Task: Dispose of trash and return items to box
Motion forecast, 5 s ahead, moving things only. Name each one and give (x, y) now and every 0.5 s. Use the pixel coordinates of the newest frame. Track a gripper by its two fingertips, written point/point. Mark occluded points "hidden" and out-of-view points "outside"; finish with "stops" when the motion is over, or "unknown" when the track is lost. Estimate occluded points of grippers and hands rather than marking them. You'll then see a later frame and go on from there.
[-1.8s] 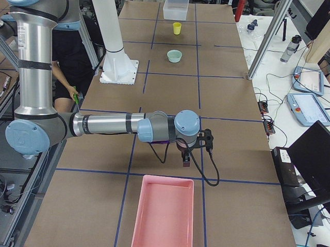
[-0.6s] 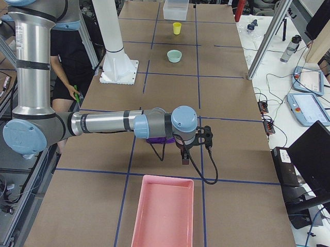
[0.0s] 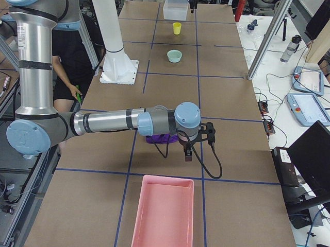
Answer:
yellow cup: (177, 28) (177, 28) (177, 28) (177, 28) (177, 28) (177, 28) (177, 28) (176, 25) (180, 17) (183, 8) (186, 0)
robot's left gripper: (192, 13)/(190, 18) (186, 18)/(184, 23) (180, 21)/(177, 25) (178, 22)/(176, 26) (180, 24)/(178, 28) (180, 25)/(178, 28) (179, 27)/(178, 29) (176, 24)/(176, 25) (181, 15)/(181, 15) (185, 3)/(185, 3) outside
robot's right gripper: (187, 138)/(188, 156) (187, 135)/(188, 153) (187, 134)/(188, 152) (187, 134)/(188, 152) (187, 134)/(188, 152) (187, 134)/(189, 152) (187, 134)/(189, 152) (187, 133)/(188, 150) (189, 122)/(189, 138) (183, 122)/(183, 137) (170, 125)/(170, 139)

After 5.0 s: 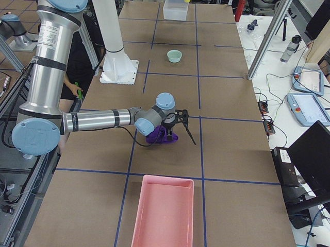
purple cloth: (161, 135) (161, 135) (160, 134) (160, 133) (160, 131) (163, 126) (168, 121) (177, 119) (179, 121) (180, 122) (181, 132)
yellow cup: (186, 0) hidden hidden hidden hidden hidden (179, 5) (176, 9) stops
robot's left gripper: outside outside outside outside outside (182, 2)/(182, 2) (178, 6)/(178, 6) (176, 9)/(176, 10) (176, 10)/(176, 11) (181, 6)/(177, 9) outside
robot's right gripper: (171, 125)/(171, 139) (164, 126)/(165, 139) (159, 129)/(160, 140) (158, 131)/(158, 132) (158, 122)/(158, 123) (162, 117)/(162, 118) (169, 114)/(169, 115) (174, 112)/(173, 113) (176, 113)/(177, 114) (177, 113)/(177, 114) (177, 122)/(177, 123)

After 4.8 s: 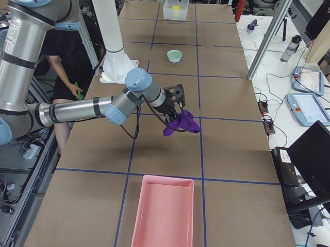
purple cloth: (181, 123) (179, 149) (177, 174) (175, 199) (170, 209) (166, 216) stops
light green bowl: (174, 56) (174, 56) (174, 56) (174, 56) (174, 56) (174, 56) (174, 56) (174, 56) (174, 55) (178, 47) (186, 27)
robot's left gripper: outside/(180, 2) outside (186, 7)/(184, 11) (181, 22)/(180, 24) (179, 30)/(178, 33) (178, 40)/(178, 43) (175, 49)/(175, 52) (174, 52)/(174, 56) (173, 55)/(173, 55) (175, 48)/(175, 48) (187, 28)/(187, 28)
robot's right gripper: (177, 118)/(177, 118) (177, 134)/(177, 135) (174, 162)/(174, 163) (173, 193)/(174, 194) (169, 200)/(172, 207) (169, 172)/(172, 192) (173, 150)/(173, 168) (176, 144)/(178, 162) stops

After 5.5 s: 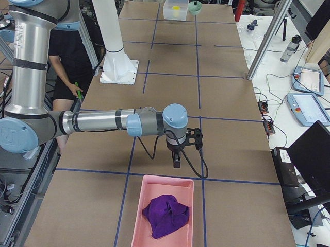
light green bowl: (194, 8) hidden (182, 0) (181, 1) (179, 3) (177, 6) stops
robot's left gripper: (195, 7)/(195, 7) outside outside outside outside outside outside outside outside outside outside/(187, 0)
robot's right gripper: (176, 148)/(177, 165) (184, 145)/(184, 163) (186, 142)/(186, 160) (187, 141)/(187, 159) (187, 140)/(187, 158) (187, 140)/(187, 158) (187, 138)/(187, 157) (186, 137)/(187, 156) (186, 138)/(186, 156) (185, 140)/(185, 158) (184, 142)/(184, 160)

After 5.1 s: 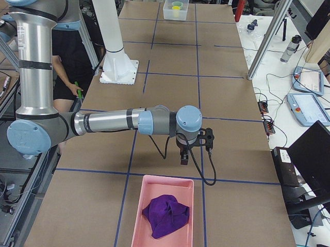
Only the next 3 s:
robot's right gripper: (184, 142)/(184, 161) (183, 148)/(182, 167) stops

